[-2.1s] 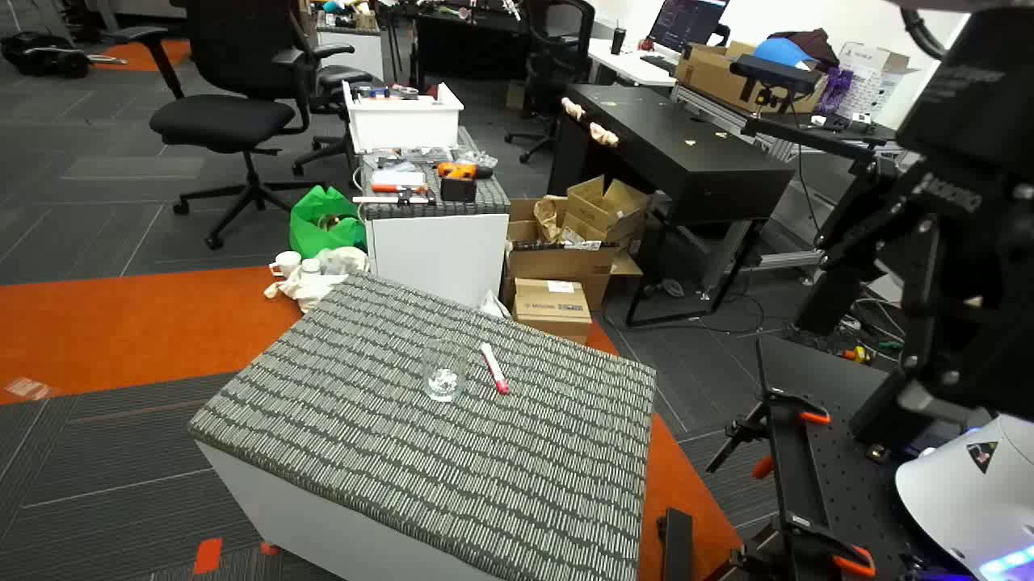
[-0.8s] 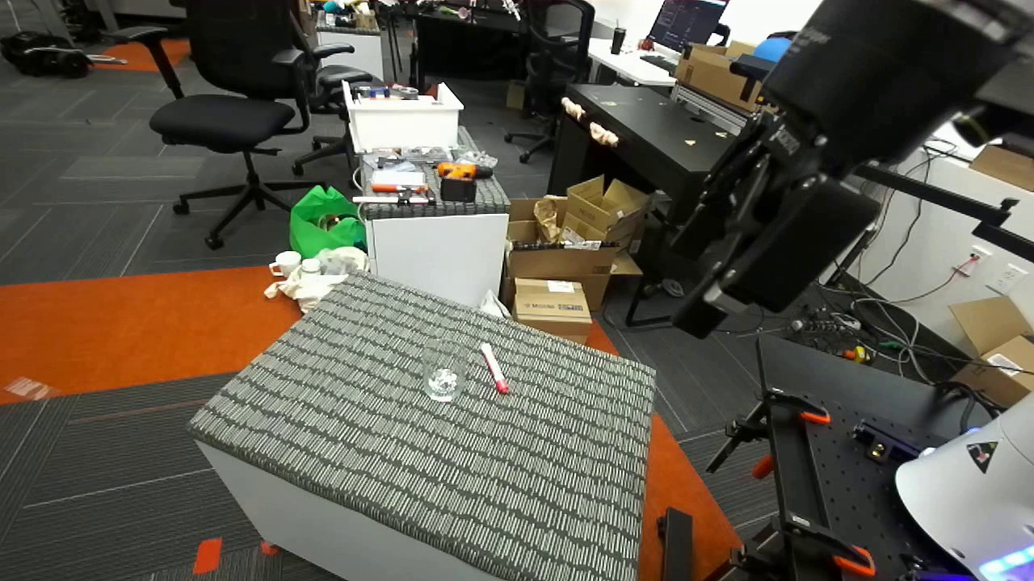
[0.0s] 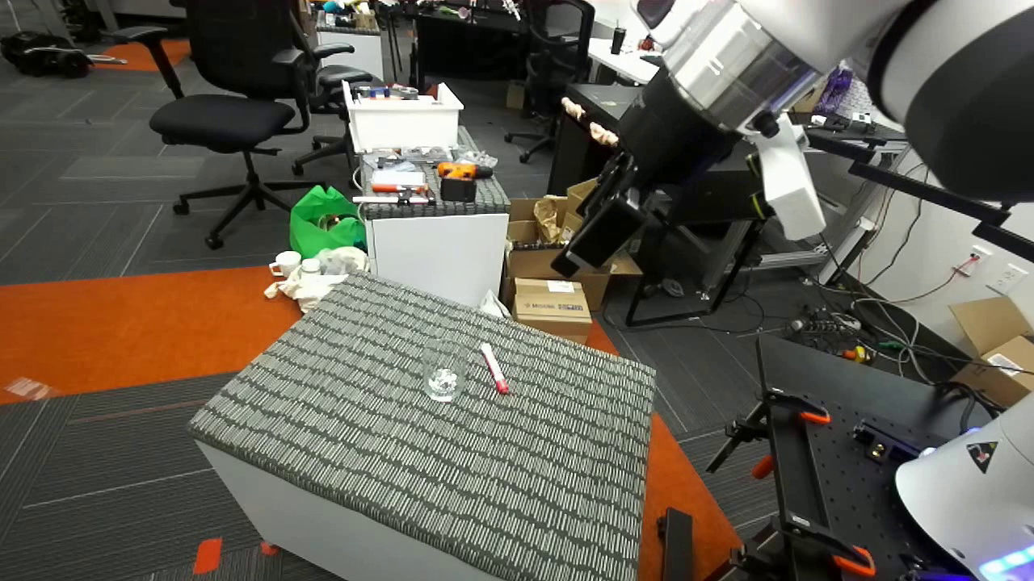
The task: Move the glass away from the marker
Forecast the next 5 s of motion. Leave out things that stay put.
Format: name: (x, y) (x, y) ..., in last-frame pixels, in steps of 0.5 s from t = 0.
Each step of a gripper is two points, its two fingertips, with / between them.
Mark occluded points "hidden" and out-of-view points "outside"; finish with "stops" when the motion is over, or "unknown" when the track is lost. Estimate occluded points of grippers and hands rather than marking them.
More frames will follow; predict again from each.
gripper: (580, 215)/(559, 266) (564, 231)/(541, 277) (551, 245)/(526, 286) (538, 273)/(512, 311) (537, 276)/(511, 315) (537, 272)/(511, 309) (518, 278)/(496, 315) (491, 294)/(475, 332) (466, 313)/(452, 351) (456, 321)/(445, 358) (444, 326)/(434, 362)

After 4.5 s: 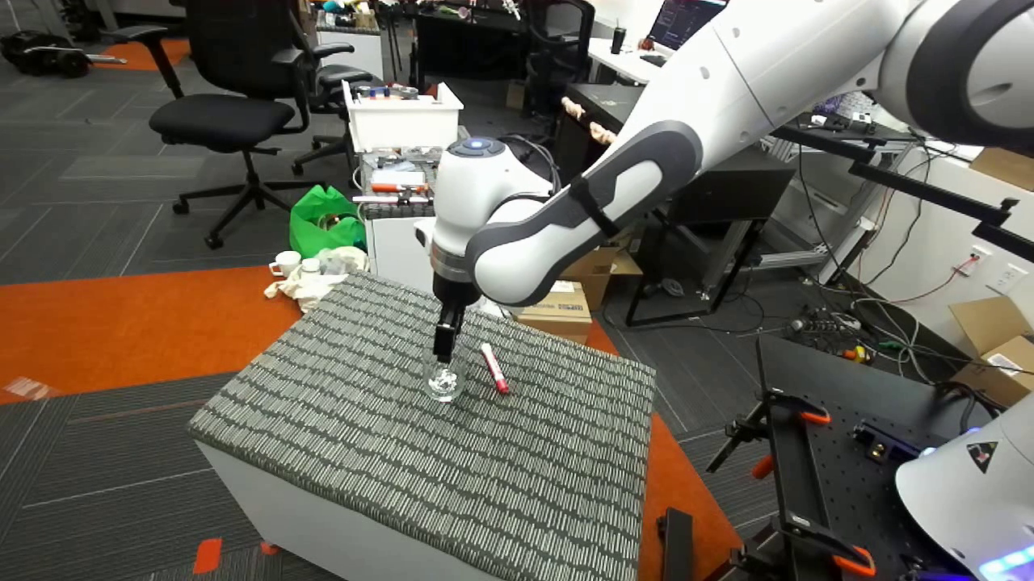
gripper: (456, 320)/(445, 358) (445, 325)/(434, 362) (437, 332)/(427, 369) (437, 329)/(426, 367) (434, 341)/(424, 379) (442, 355)/(432, 395) (447, 349)/(437, 387) (448, 355)/(439, 392) (442, 370)/(437, 387) (437, 375)/(437, 377) (434, 376)/(434, 378)

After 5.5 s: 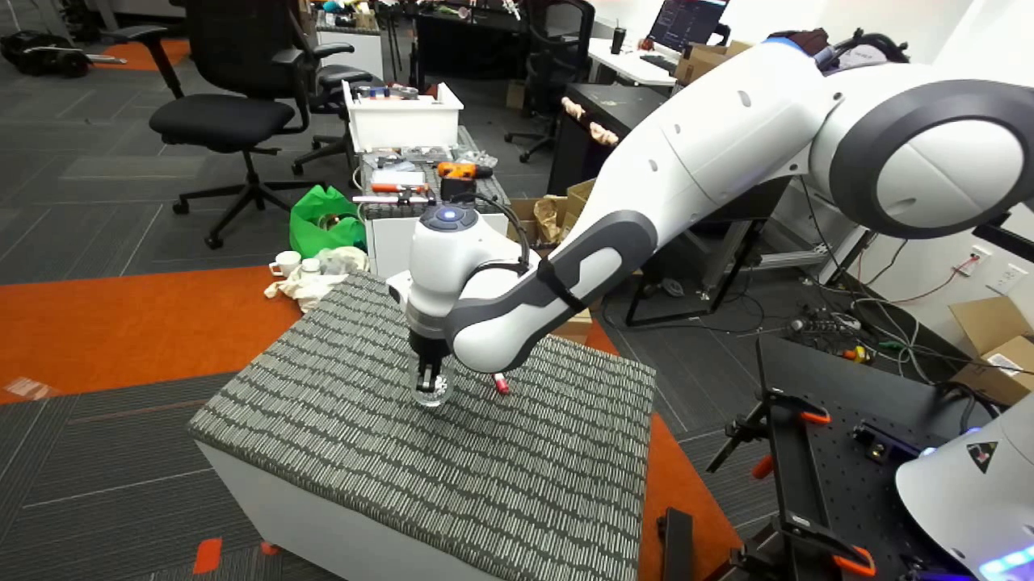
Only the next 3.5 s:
clear drinking glass: (428, 378) (433, 402) (436, 421) stops
gripper: (427, 385)/(427, 387) (431, 412)/(431, 415) (438, 437)/(439, 439) (439, 434)/(441, 445) (433, 415)/(443, 453) (434, 399)/(446, 449) (439, 334)/(434, 382) (448, 291)/(433, 334)

